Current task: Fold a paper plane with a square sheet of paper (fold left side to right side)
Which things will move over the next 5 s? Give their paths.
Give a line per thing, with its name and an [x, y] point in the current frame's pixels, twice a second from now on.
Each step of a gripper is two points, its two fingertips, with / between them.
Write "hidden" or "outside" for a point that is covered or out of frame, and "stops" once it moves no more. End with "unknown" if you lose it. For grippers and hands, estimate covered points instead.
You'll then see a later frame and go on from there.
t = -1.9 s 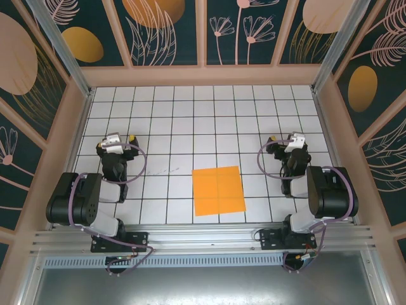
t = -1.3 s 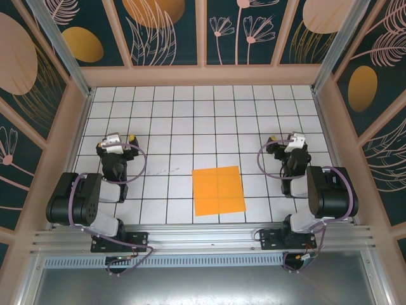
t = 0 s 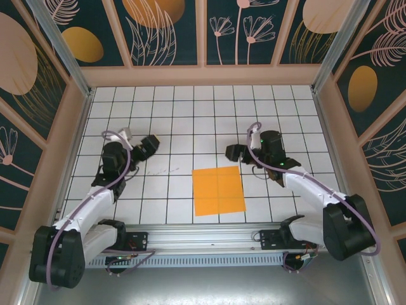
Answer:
orange square paper: [219, 191] [219, 191] [214, 182] [213, 176] [213, 175] [213, 175] [212, 174] [215, 167] [222, 156] [225, 144] [211, 140]
robot's left gripper: [144, 144]/[156, 137] [159, 157]/[169, 151] [160, 159]/[170, 152] [173, 161]/[182, 156] [195, 172]/[203, 169] [195, 178]/[202, 176] [196, 178]/[201, 176] [196, 177]/[202, 175] [182, 162]/[194, 157] [183, 143]/[189, 144] [194, 134]/[195, 141]
robot's right gripper: [227, 149]/[241, 150] [210, 187]/[223, 188] [204, 181]/[216, 183] [206, 165]/[218, 168] [216, 155]/[234, 155] [213, 160]/[231, 159] [210, 163]/[228, 161] [211, 169]/[222, 168] [215, 164]/[220, 165] [224, 140]/[225, 139] [218, 136]/[218, 134]

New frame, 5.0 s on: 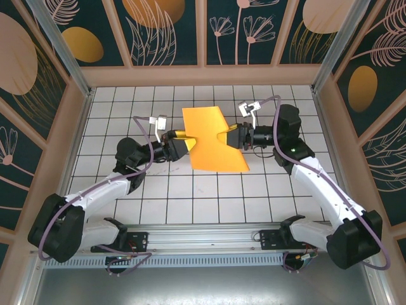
orange square paper: [211, 140] [213, 138] [212, 153] [212, 162] [215, 161] [218, 161] stops
robot's left gripper: [194, 134]/[195, 141] [196, 138]/[196, 138] [197, 157]/[197, 156] [194, 159]/[194, 159] [194, 158]/[199, 157] [212, 158]/[219, 156] [213, 158]/[219, 156] [213, 158]/[218, 156] [211, 156]/[217, 154] [204, 158]/[214, 157] [208, 158]/[215, 157]
robot's right gripper: [218, 136]/[218, 134] [224, 128]/[233, 127] [239, 143]/[248, 145] [229, 160]/[231, 161] [227, 163]/[229, 163] [226, 162]/[228, 163] [226, 151]/[232, 152] [221, 155]/[226, 158] [222, 160]/[222, 160] [230, 162]/[230, 162] [230, 162]/[232, 162]

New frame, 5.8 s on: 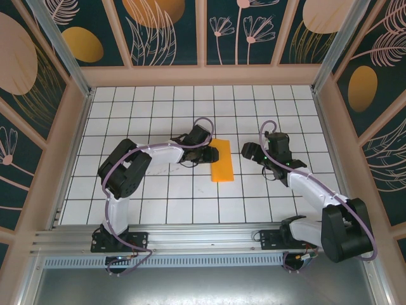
robot's left gripper: [207, 158]/[216, 157] [207, 158]/[216, 157] [207, 158]/[216, 157] [207, 158]/[216, 157] [207, 158]/[216, 157] [206, 148]/[215, 148] [217, 158]/[222, 157] [214, 161]/[218, 161] [207, 160]/[210, 160] [215, 154]/[219, 154] [216, 161]/[220, 161]
robot's right gripper: [245, 148]/[260, 153] [244, 149]/[259, 153] [243, 151]/[250, 154] [231, 161]/[231, 161] [229, 164]/[229, 164] stops

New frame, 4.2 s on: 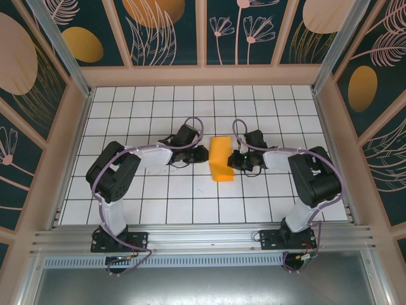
robot's left gripper: [204, 157]/[207, 157] [217, 159]/[220, 159] [216, 161]/[219, 161] [216, 161]/[219, 161] [216, 161]/[220, 161] [218, 162]/[222, 162] [216, 167]/[219, 167] [217, 175]/[220, 175] [218, 184]/[220, 185] [216, 161]/[218, 161] [217, 164]/[220, 164]
robot's right gripper: [229, 164]/[229, 164] [229, 164]/[229, 164] [230, 163]/[230, 163] [224, 146]/[224, 146] [222, 149]/[222, 149] stops

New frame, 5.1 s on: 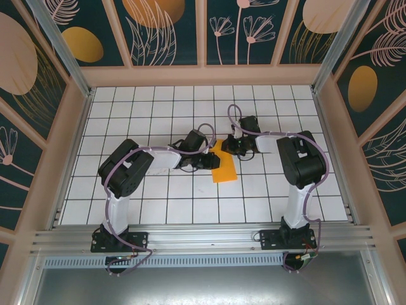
robot's left gripper: [217, 164]/[220, 164] [217, 165]/[220, 164] [217, 164]/[219, 164] [218, 159]/[222, 159] [216, 158]/[220, 158] [212, 151]/[216, 150] [210, 140]/[213, 139] [206, 136]/[211, 135] [206, 143]/[211, 142] [215, 159]/[219, 158] [214, 159]/[219, 158]
robot's right gripper: [222, 149]/[222, 149] [231, 146]/[233, 147] [229, 172]/[230, 173] [230, 173]/[231, 173] [231, 172]/[231, 173] [231, 172]/[231, 172] [231, 172]/[231, 172] [229, 175]/[230, 175] [231, 160]/[238, 163] [233, 155]/[248, 162] [231, 168]/[241, 174]

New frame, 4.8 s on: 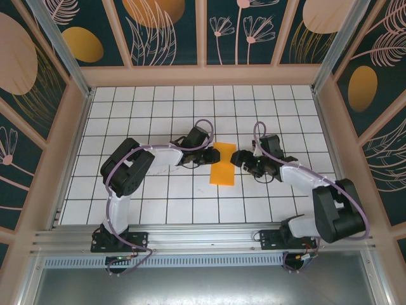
robot's left gripper: [214, 159]/[219, 158] [215, 159]/[219, 158] [215, 159]/[219, 158] [215, 159]/[220, 158] [206, 148]/[216, 147] [214, 171]/[228, 177] [226, 173]/[242, 184] [226, 173]/[234, 180] [229, 177]/[230, 177] [223, 171]/[223, 171] [218, 170]/[219, 170]
robot's right gripper: [232, 160]/[244, 168] [228, 171]/[237, 177] [226, 174]/[235, 180] [224, 169]/[232, 175] [225, 164]/[232, 171] [224, 154]/[230, 161] [224, 153]/[231, 160] [224, 154]/[231, 161] [225, 150]/[234, 157] [242, 147]/[248, 151] [234, 176]/[234, 176]

